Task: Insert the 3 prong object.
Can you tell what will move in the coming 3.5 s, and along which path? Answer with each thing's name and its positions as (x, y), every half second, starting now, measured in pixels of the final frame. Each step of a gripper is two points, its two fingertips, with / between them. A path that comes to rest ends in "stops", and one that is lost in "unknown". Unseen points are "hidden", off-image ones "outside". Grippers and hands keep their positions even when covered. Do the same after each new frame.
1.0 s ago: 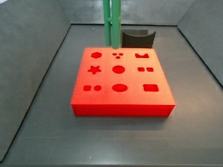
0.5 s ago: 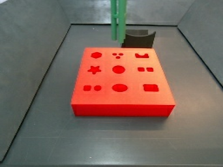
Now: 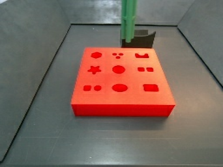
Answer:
green three-prong peg: (130, 7) (130, 13) (125, 21) (121, 25) (119, 27) (120, 29) (121, 35) (121, 41)
gripper: outside outside (131, 10)/(117, 9) (128, 12)/(114, 10) (126, 15)/(112, 13) (127, 17)/(113, 15) (126, 21)/(113, 19) (129, 34)/(116, 31)

